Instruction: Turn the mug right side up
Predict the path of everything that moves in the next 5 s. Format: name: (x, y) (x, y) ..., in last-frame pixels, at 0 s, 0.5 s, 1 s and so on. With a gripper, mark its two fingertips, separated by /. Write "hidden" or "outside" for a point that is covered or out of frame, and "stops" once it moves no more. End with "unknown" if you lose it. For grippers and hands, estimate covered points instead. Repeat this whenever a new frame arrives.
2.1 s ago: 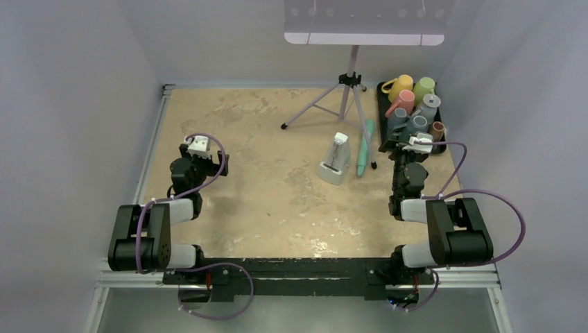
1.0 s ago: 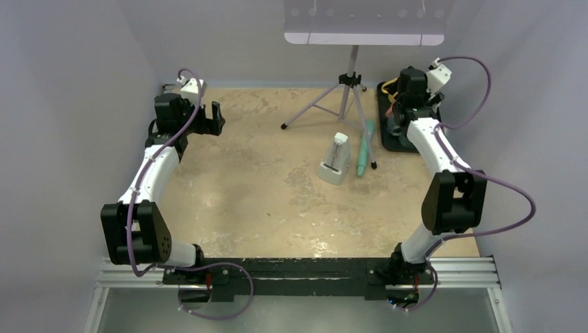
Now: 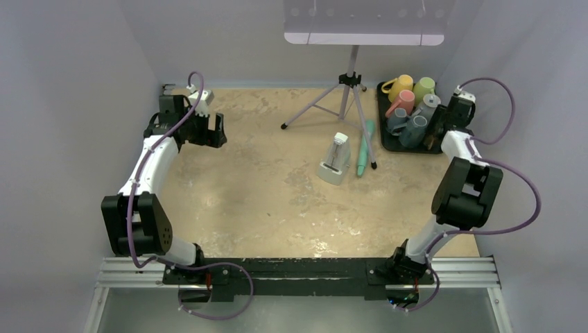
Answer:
small brown mug: (433, 139) hidden hidden hidden hidden (411, 99) (327, 120) (297, 122) (287, 116) (231, 127) (208, 147)
robot's left gripper: (202, 135)/(226, 139) (202, 135)/(226, 140) (202, 134)/(225, 139) (202, 134)/(225, 139) (207, 130)/(229, 135) (251, 123)/(263, 122) (281, 120)/(288, 118) (287, 120)/(290, 118) (287, 116)/(287, 115) (235, 131)/(237, 132) (210, 151)/(211, 153)
robot's right gripper: (433, 130)/(448, 136) (429, 145)/(440, 148) (431, 142)/(436, 143) (435, 142)/(436, 142) (448, 127)/(449, 128) (404, 114)/(405, 115) (321, 137)/(322, 137) (290, 140)/(290, 140) (276, 135)/(279, 134) (283, 138)/(300, 135) (310, 133)/(331, 130)

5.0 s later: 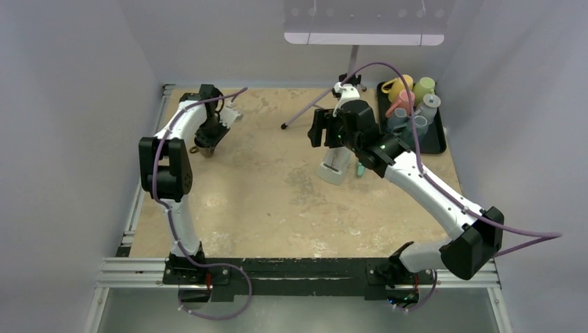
large dark teal mug: (414, 131) hidden hidden (414, 131) (414, 131) (415, 134) (417, 135) (419, 134) (417, 126) (388, 105) (318, 108)
robot's left gripper: (209, 151)/(211, 153) (211, 150)/(220, 158) (208, 129)/(223, 140) (208, 134)/(223, 145) (209, 137)/(224, 147) (209, 137)/(224, 147) (211, 140)/(226, 151) (212, 141)/(226, 151) (221, 134)/(237, 142) (258, 120)/(269, 122) (283, 116)/(287, 111)
robot's right gripper: (309, 133)/(331, 130) (384, 115)/(405, 121) (389, 113)/(399, 116) (388, 118)/(395, 119) (402, 125)/(409, 126) (407, 126)/(418, 128) (411, 135)/(424, 145) (415, 141)/(416, 142) (420, 132)/(423, 134) (376, 117)/(378, 117) (308, 123)/(310, 123)

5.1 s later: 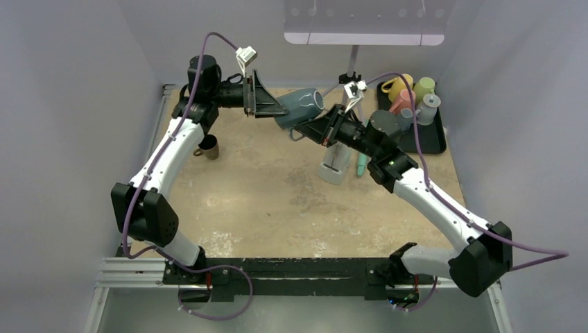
large dark teal mug: (299, 109) (280, 102) (224, 117) (178, 138) stops
small blue-grey mug: (401, 121) (401, 121) (401, 121) (401, 121) (401, 121) hidden (401, 121) (401, 121) (400, 129) stops
robot's left gripper: (285, 113)/(287, 109) (282, 107)/(282, 106) (215, 107)/(218, 108) (177, 141)/(179, 142) (183, 146)/(186, 147) (176, 130)/(191, 136) (186, 123)/(202, 129) (185, 130)/(201, 135) stops
robot's right gripper: (297, 126)/(298, 125) (282, 123)/(285, 123) (284, 125)/(301, 122) (290, 127)/(308, 123) (302, 122)/(324, 121) (386, 113)/(408, 121) (410, 107)/(430, 114) (400, 101)/(416, 108) (395, 119)/(409, 128) (404, 129)/(421, 134) (398, 142)/(406, 143)

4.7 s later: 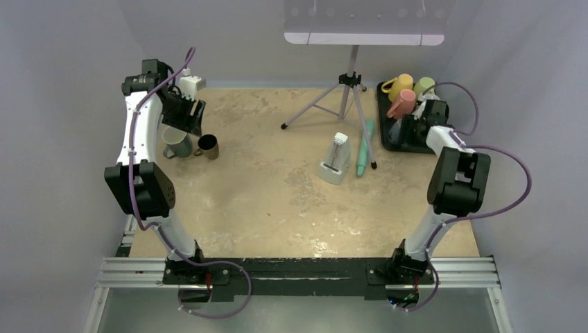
small brown mug: (208, 147) (208, 147) (208, 147) (208, 147) (208, 147) (208, 147) (208, 147) (208, 147) (209, 152) (201, 171) (190, 178)
small blue-grey mug: (397, 132) (399, 131) (410, 108) (351, 102) (296, 112) (269, 117) (242, 122) (218, 128) (221, 135) stops
robot's left gripper: (185, 129)/(201, 135) (185, 128)/(201, 134) (204, 126)/(221, 132) (254, 123)/(263, 124) (277, 119)/(279, 118) (279, 111)/(279, 111) (234, 118)/(236, 120) (223, 132)/(225, 133) (227, 141)/(229, 142) (226, 136)/(232, 143) (217, 120)/(234, 133)
robot's right gripper: (399, 141)/(415, 144) (402, 142)/(404, 142) (409, 122)/(411, 123) (348, 119)/(350, 119) (291, 131)/(292, 130) (272, 132)/(276, 128) (280, 135)/(298, 125) (289, 133)/(309, 124) (294, 134)/(316, 125) (299, 132)/(321, 124) (300, 132)/(324, 124)

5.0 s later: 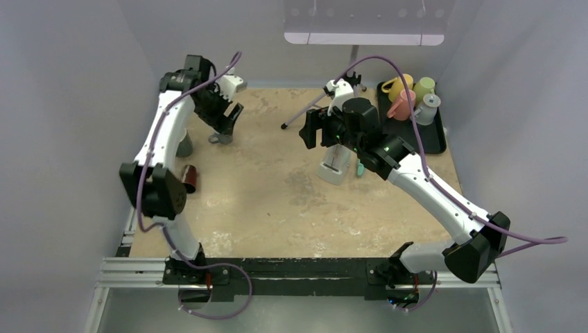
small brown mug: (189, 178) hidden hidden (194, 179) (205, 162) (209, 164) stops
robot's left gripper: (215, 121)/(232, 134) (185, 176)/(191, 197) (189, 166)/(188, 185) (189, 166)/(189, 168) (204, 155)/(206, 157) (209, 161)/(211, 162) (201, 152)/(210, 159) (199, 139)/(212, 146) (199, 141)/(213, 148) (202, 144)/(215, 150) (203, 144)/(216, 151)
robot's right gripper: (300, 132)/(324, 124) (303, 137)/(326, 128) (307, 136)/(330, 128) (311, 135)/(334, 127) (310, 137)/(333, 128) (313, 136)/(337, 128) (362, 120)/(389, 123) (426, 115)/(442, 127) (418, 106)/(428, 117) (419, 117)/(429, 127) (424, 111)/(439, 123)

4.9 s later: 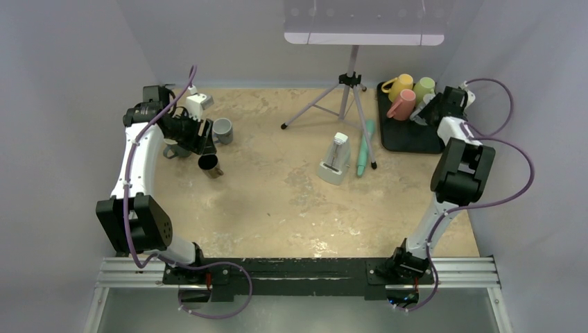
pale grey footed mug: (424, 110) (424, 112) (424, 115) (425, 116) (424, 112) (424, 110) (424, 110) (424, 110) (418, 110) (401, 109) (385, 107)
robot's left gripper: (203, 144)/(216, 151) (203, 144)/(217, 151) (204, 144)/(217, 151) (204, 144)/(217, 150) (204, 144)/(217, 150) (205, 144)/(217, 151) (205, 144)/(218, 151) (205, 144)/(218, 150) (204, 141)/(217, 148) (213, 135)/(225, 141) (261, 129)/(269, 130)
robot's right gripper: (424, 116)/(438, 127) (422, 98)/(436, 112) (423, 107)/(437, 121) (433, 121)/(446, 132) (422, 125)/(433, 131) (413, 120)/(426, 124) (423, 120)/(439, 121) (425, 123)/(430, 123) (427, 125)/(428, 126) (432, 124)/(435, 125) (408, 122)/(410, 122)

